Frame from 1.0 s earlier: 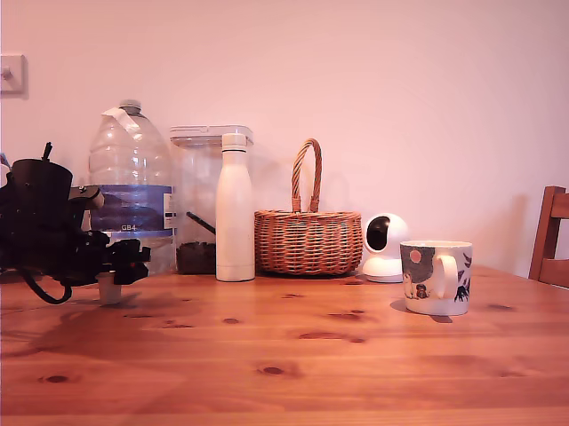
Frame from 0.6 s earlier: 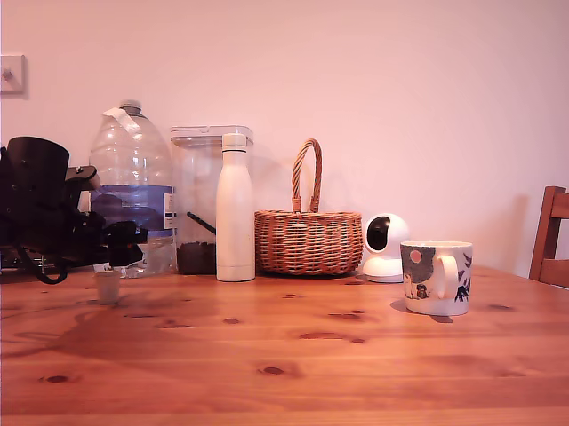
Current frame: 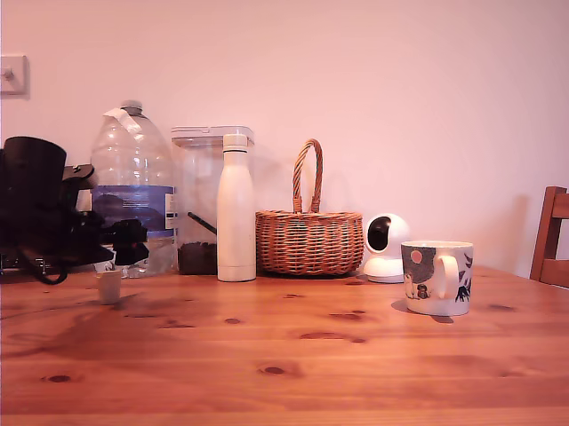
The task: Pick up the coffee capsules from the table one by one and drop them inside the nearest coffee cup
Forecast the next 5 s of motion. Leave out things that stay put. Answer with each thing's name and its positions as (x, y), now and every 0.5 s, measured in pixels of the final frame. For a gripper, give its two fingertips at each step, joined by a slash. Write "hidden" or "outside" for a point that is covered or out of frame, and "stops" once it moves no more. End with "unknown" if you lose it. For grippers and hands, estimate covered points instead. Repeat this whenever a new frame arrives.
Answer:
cream coffee capsule: (108, 288) (108, 288) (108, 288) (108, 288) (108, 288) (108, 288) (108, 288) (108, 288) (108, 288) (113, 288) (137, 243)
black robot gripper: (148, 254)/(113, 256) (141, 229)/(101, 233) (114, 262)/(62, 268) (111, 265)/(61, 270) (109, 268)/(60, 272) (113, 274)/(67, 277) (121, 283)/(80, 285) (128, 287)/(90, 289) (124, 287)/(105, 291) (126, 288)/(119, 293) (148, 243)/(143, 248)

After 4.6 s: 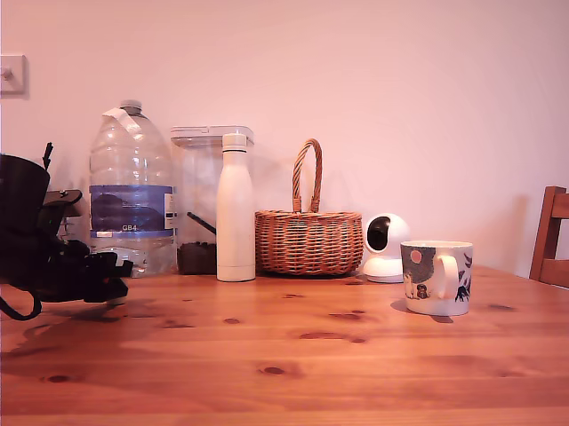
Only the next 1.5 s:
cream coffee capsule: (115, 288) (142, 231) (170, 174) (192, 129)
black robot gripper: (127, 288)/(122, 293) (153, 232)/(148, 237) (180, 175)/(175, 181) (201, 130)/(196, 136)

